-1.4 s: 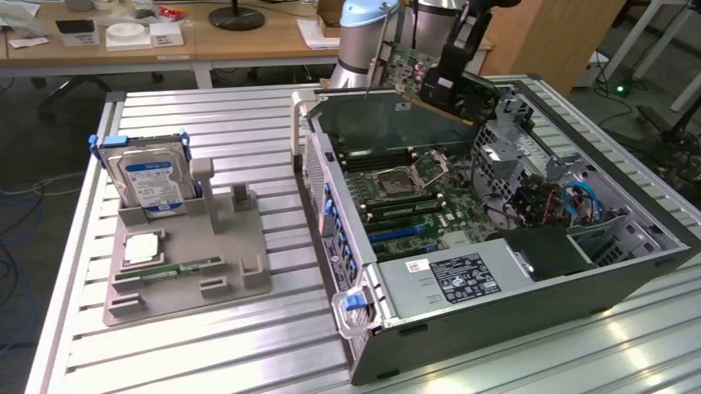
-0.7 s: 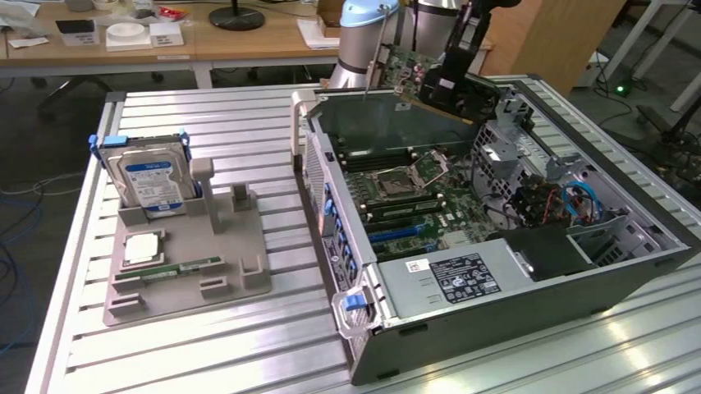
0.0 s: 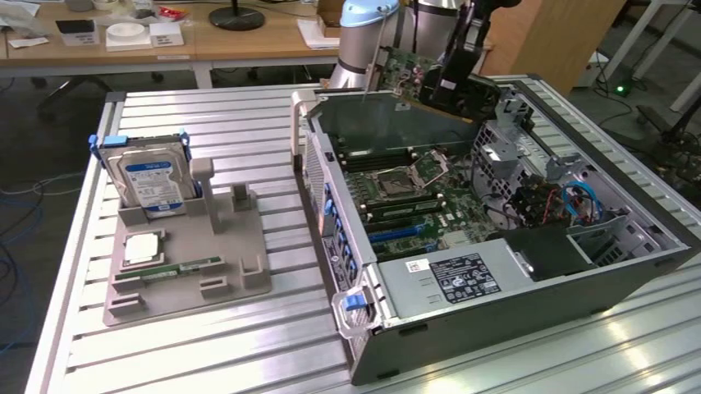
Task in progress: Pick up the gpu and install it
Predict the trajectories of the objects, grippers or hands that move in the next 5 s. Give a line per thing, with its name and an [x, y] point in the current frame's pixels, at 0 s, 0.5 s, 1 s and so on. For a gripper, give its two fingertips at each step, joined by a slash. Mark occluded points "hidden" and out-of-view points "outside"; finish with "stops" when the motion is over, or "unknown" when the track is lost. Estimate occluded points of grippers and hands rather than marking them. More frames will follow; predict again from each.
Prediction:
graphics card: [435, 84] [435, 85] [435, 86] [437, 86] [438, 86] [439, 87] [439, 89] [438, 90] [438, 93] [438, 96] [437, 100]

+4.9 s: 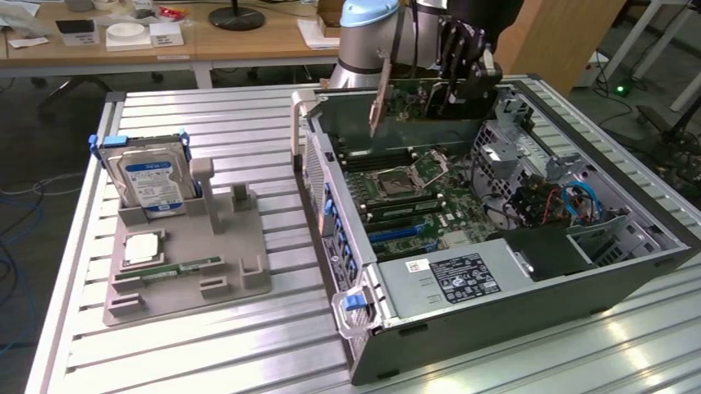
graphics card: [437, 100] [436, 101] [436, 103] [436, 104] [435, 107] [434, 109] [433, 112] [432, 116] [431, 119] [430, 123] [430, 127]
gripper: [441, 104]/[446, 113] [440, 106]/[445, 114] [440, 106]/[445, 115] [439, 108]/[444, 117] [439, 109]/[443, 118] [437, 112]/[442, 121] [436, 115]/[441, 124] [436, 119]/[441, 128] [435, 122]/[440, 131] [434, 125]/[439, 134] [434, 130]/[438, 139]

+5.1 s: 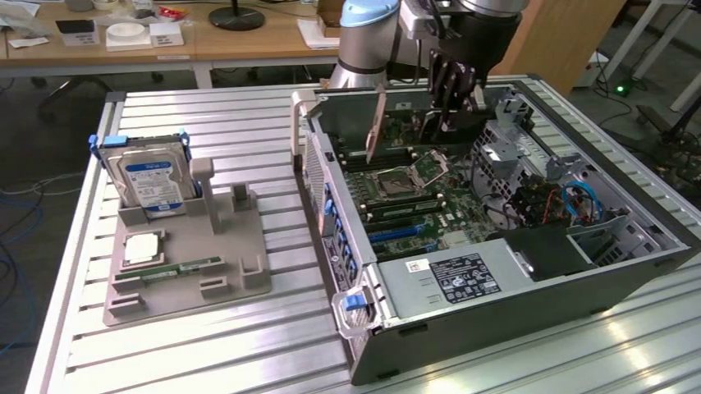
graphics card: [429, 128] [429, 129] [428, 131] [427, 134] [426, 138] [424, 143] [424, 146] [423, 150] [422, 153] [422, 156] [420, 160]
gripper: [434, 130]/[439, 139] [434, 130]/[439, 139] [434, 131]/[438, 140] [432, 136]/[436, 145] [430, 139]/[435, 148] [428, 144]/[433, 153] [427, 148]/[432, 157] [428, 152]/[433, 161] [429, 155]/[434, 164] [429, 157]/[434, 167] [425, 160]/[430, 169]

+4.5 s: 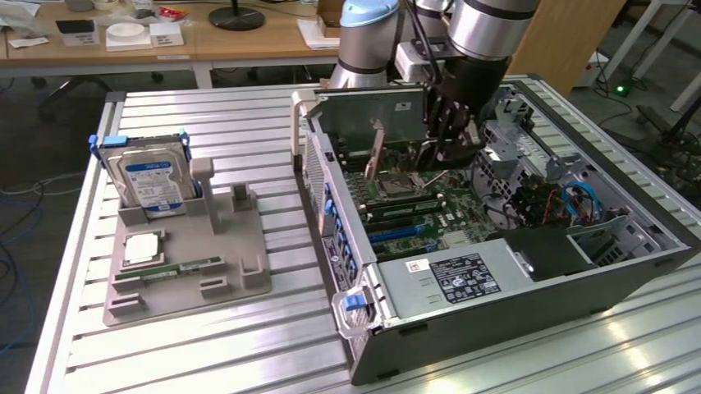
graphics card: [422, 156] [420, 160] [419, 163] [418, 166] [417, 169] [416, 172] [416, 175] [415, 178] [414, 182] stops
gripper: [429, 157]/[434, 167] [425, 160]/[430, 169] [424, 162]/[429, 172] [425, 165]/[430, 175] [425, 170]/[429, 179] [421, 172]/[426, 181] [421, 174]/[425, 183] [420, 178]/[425, 187] [418, 181]/[423, 190] [418, 183]/[422, 192] [416, 187]/[421, 196]

